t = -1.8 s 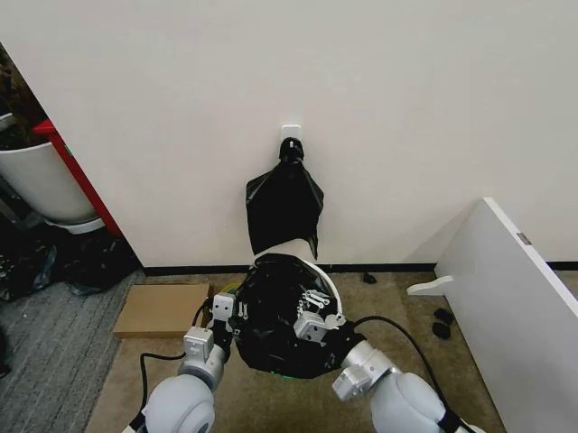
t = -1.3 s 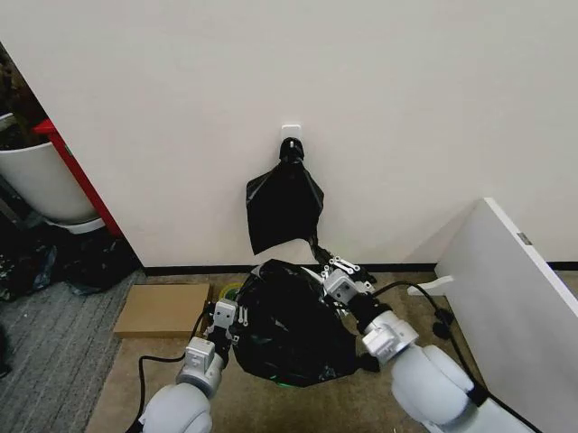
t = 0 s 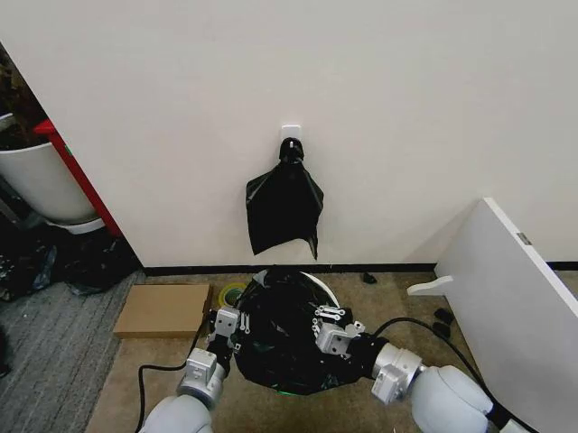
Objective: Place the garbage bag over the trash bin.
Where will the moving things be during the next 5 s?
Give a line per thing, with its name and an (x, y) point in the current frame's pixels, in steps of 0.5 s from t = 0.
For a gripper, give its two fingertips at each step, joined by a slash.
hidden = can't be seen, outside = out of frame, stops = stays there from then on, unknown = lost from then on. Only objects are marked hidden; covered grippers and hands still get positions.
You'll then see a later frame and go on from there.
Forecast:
black garbage bag: (294, 332) (297, 332) (304, 331) (301, 316) (295, 309) stops
white trash bin: (292, 331) (293, 332) (299, 329) (296, 314) (291, 309) stops
robot's left gripper: (247, 296)/(248, 297) (248, 296)/(248, 296) (259, 296)/(259, 297) (255, 286)/(256, 286) (247, 284)/(248, 284) stops
robot's right gripper: (297, 303)/(297, 303) (300, 290)/(300, 290) (339, 257)/(339, 257) (348, 278)/(348, 279) (375, 248)/(364, 252) (365, 286)/(337, 297) (354, 287)/(329, 298) (346, 291)/(340, 294) (340, 297)/(340, 297) (349, 300)/(335, 304) (341, 305)/(333, 307)

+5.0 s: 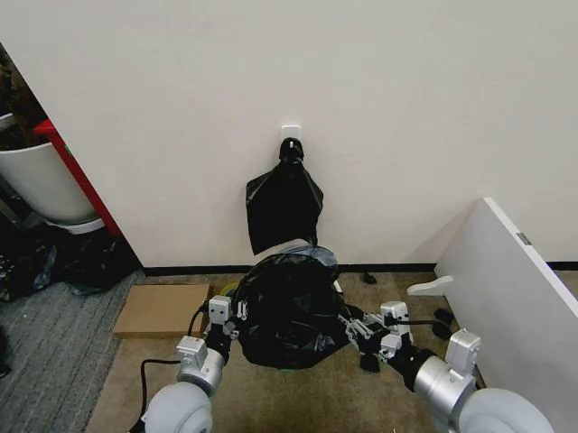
black garbage bag: (292, 309) (294, 306) (296, 307) (296, 312) (299, 311) (302, 311) (304, 314) (306, 316) (307, 316) (306, 314) (300, 308)
white trash bin: (290, 310) (288, 310) (288, 310) (291, 311) (294, 309) (297, 308) (300, 311) (302, 312) (303, 312) (303, 312) (299, 304)
robot's left gripper: (246, 287)/(247, 287) (246, 286)/(246, 286) (245, 285)/(246, 286) (248, 283)/(249, 283) (247, 284)/(248, 284) (249, 285)/(250, 285) (256, 289)/(257, 289) (258, 286)/(259, 286) (259, 286)/(260, 286) (258, 284)/(259, 285) (251, 278)/(251, 278)
robot's right gripper: (341, 305)/(333, 307) (338, 304)/(338, 304) (365, 300)/(365, 300) (355, 325)/(355, 325) (347, 329)/(347, 329) (384, 303)/(366, 304) (343, 321)/(308, 337) (334, 329)/(300, 349) (326, 332)/(308, 341) (319, 342)/(318, 342) (306, 362)/(306, 362)

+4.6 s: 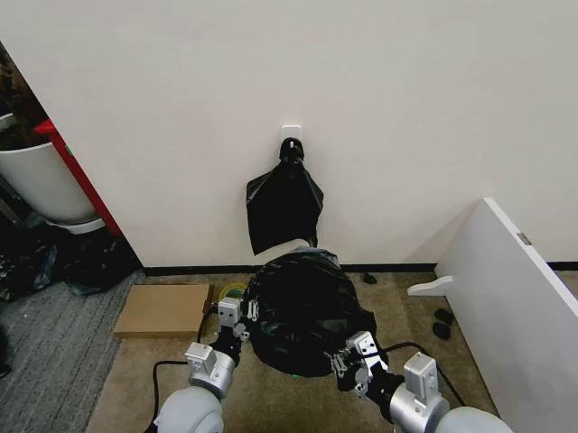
black garbage bag: (306, 313) (298, 307) (299, 304) (299, 303) (289, 300) (281, 303) (284, 318) (289, 322) (293, 326) (295, 326) (298, 325)
white trash bin: (303, 312) (298, 302) (300, 300) (299, 300) (289, 300) (281, 302) (284, 314) (292, 317) (298, 320) stops
robot's left gripper: (258, 284)/(258, 284) (250, 276)/(251, 276) (254, 280)/(255, 280) (254, 285)/(255, 285) (243, 283)/(244, 283) (240, 285)/(241, 285) (246, 289)/(247, 289) (255, 288)/(255, 288) (257, 290)/(257, 290) (259, 290)/(260, 290) (262, 290)/(262, 290)
robot's right gripper: (318, 343)/(318, 343) (305, 368)/(305, 368) (318, 372)/(318, 372) (336, 361)/(336, 361) (331, 354)/(321, 367) (348, 318)/(325, 346) (383, 264)/(370, 265) (357, 276)/(340, 280) (346, 283)/(332, 289) (337, 287)/(333, 289) (337, 281)/(337, 281)

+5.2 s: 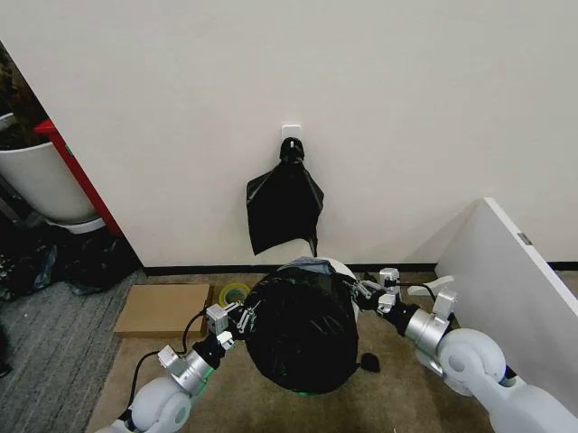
black garbage bag: (301, 325) (294, 319) (290, 310) (303, 308) (315, 313) (316, 317) (318, 320) (321, 322) (321, 321) (321, 322) (312, 318)
white trash bin: (303, 323) (295, 318) (290, 309) (303, 307) (315, 312) (316, 317) (318, 320) (321, 322) (322, 321) (322, 322) (314, 318)
robot's left gripper: (264, 289)/(265, 289) (254, 286)/(255, 286) (247, 283)/(248, 283) (261, 281)/(261, 281) (275, 285)/(276, 285) (275, 287)/(275, 288) (275, 289)/(276, 289) (279, 292)/(280, 292) stops
robot's right gripper: (334, 277)/(334, 277) (349, 269)/(343, 271) (359, 272)/(338, 279) (309, 307)/(304, 309) (306, 312)/(306, 312) (300, 306)/(300, 306) (314, 307)/(313, 307) (312, 306)/(312, 306) (306, 299)/(306, 299) (301, 302)/(301, 302) (298, 304)/(298, 305)

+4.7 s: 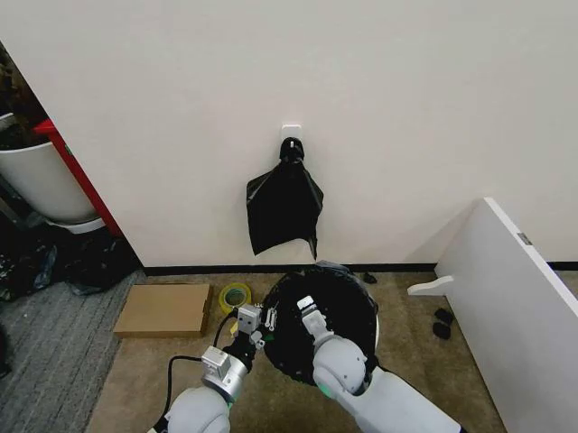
black garbage bag: (321, 323) (307, 314) (294, 312) (283, 311) (285, 309) (287, 309) (289, 308) (292, 306) (291, 310) stops
white trash bin: (322, 323) (309, 314) (293, 311) (281, 308) (284, 308) (286, 307) (287, 306) (287, 305) (288, 309) (290, 314) (291, 314)
robot's left gripper: (278, 292)/(279, 292) (263, 286)/(264, 286) (243, 291)/(244, 291) (240, 298)/(241, 297) (242, 295)/(243, 295) (244, 295)/(244, 295) (245, 294)/(246, 294) (244, 293)/(245, 293) (247, 294)/(247, 294) (243, 304)/(243, 303) (251, 305)/(252, 305)
robot's right gripper: (307, 306)/(306, 306) (296, 296)/(292, 298) (293, 289)/(269, 303) (363, 287)/(329, 302) (352, 294)/(317, 312) (348, 301)/(326, 314) (339, 306)/(336, 308) (344, 301)/(344, 302) (344, 302)/(342, 303) (364, 288)/(342, 297) (390, 288)/(351, 298)

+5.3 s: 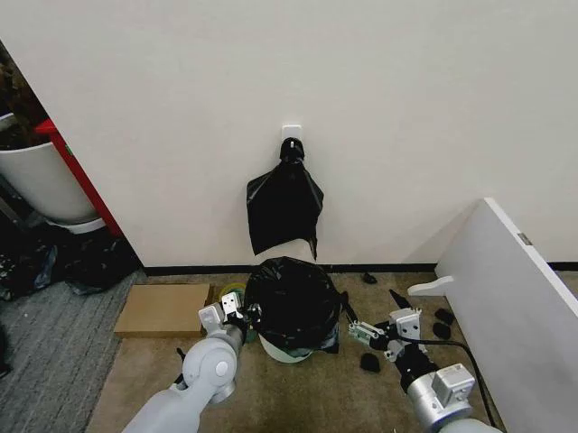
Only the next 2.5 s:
robot's left gripper: (251, 306)/(259, 302) (232, 307)/(258, 301) (217, 288)/(252, 290) (151, 301)/(201, 300) (162, 318)/(212, 319) (165, 321)/(215, 323)
robot's right gripper: (387, 291)/(348, 300) (386, 287)/(347, 296) (404, 289)/(362, 294) (429, 302)/(382, 302) (435, 307)/(385, 306) (432, 308)/(382, 307)

